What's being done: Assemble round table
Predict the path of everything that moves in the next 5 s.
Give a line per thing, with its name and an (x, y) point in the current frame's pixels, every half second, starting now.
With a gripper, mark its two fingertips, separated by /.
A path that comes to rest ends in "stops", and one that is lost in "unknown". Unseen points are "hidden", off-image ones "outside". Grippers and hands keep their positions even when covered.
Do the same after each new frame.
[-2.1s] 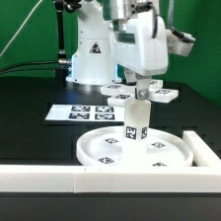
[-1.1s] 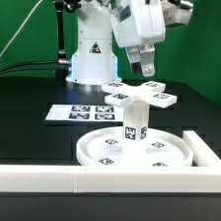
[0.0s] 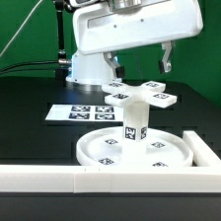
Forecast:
gripper: (124, 77)/(161, 73) (123, 78)/(163, 72) (129, 80)/(165, 72) (133, 83)/(157, 76) (140, 84)/(152, 76) (146, 87)/(143, 78) (145, 91)/(139, 81) (140, 94)/(135, 84) (138, 101)/(134, 89) (136, 99)/(134, 92) (129, 98)/(140, 92)

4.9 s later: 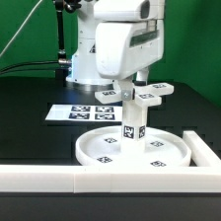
gripper: (130, 99)/(138, 92) (126, 97)/(146, 93) (124, 97)/(149, 95) (124, 95)/(150, 95) (126, 95)/(147, 96) (130, 95)/(143, 97) (137, 95)/(136, 99) (140, 94)/(132, 99) (145, 75)/(137, 78) (140, 78)/(148, 80) (139, 77)/(166, 78)

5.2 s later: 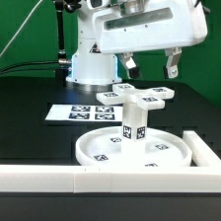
gripper: (137, 78)/(168, 77) (132, 79)/(172, 76) (133, 83)/(172, 76) (133, 84)/(163, 76) (136, 85)/(155, 75) (138, 90)/(152, 80) (128, 94)/(143, 83) (126, 98)/(142, 87) (126, 104)/(141, 92) (128, 103)/(139, 95) (125, 102)/(144, 96)

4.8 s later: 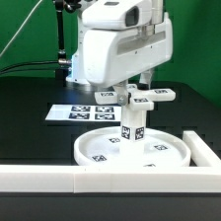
gripper: (127, 103)/(141, 95) (123, 101)/(148, 97) (125, 100)/(152, 100) (126, 99)/(150, 101) (131, 99)/(144, 102) (137, 98)/(138, 102) (140, 97)/(137, 104) (141, 84)/(141, 88) (138, 84)/(157, 87) (138, 86)/(173, 87) (131, 86)/(171, 82)

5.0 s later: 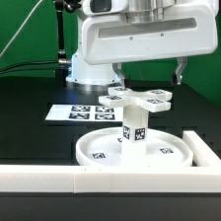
gripper: (131, 86)/(171, 82) (131, 87)/(168, 79) (137, 90)/(161, 81) (139, 92)/(150, 82) (139, 96)/(143, 86) (133, 102)/(138, 90) (132, 107)/(138, 95) (132, 105)/(137, 96) (126, 104)/(145, 97) (124, 102)/(150, 99) (124, 101)/(150, 101)

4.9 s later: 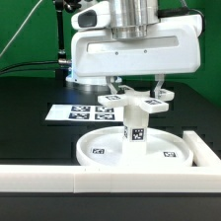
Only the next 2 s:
gripper: (124, 102)/(151, 101) (127, 101)/(149, 102) (129, 100)/(147, 103) (133, 100)/(143, 104) (132, 83)/(148, 86)

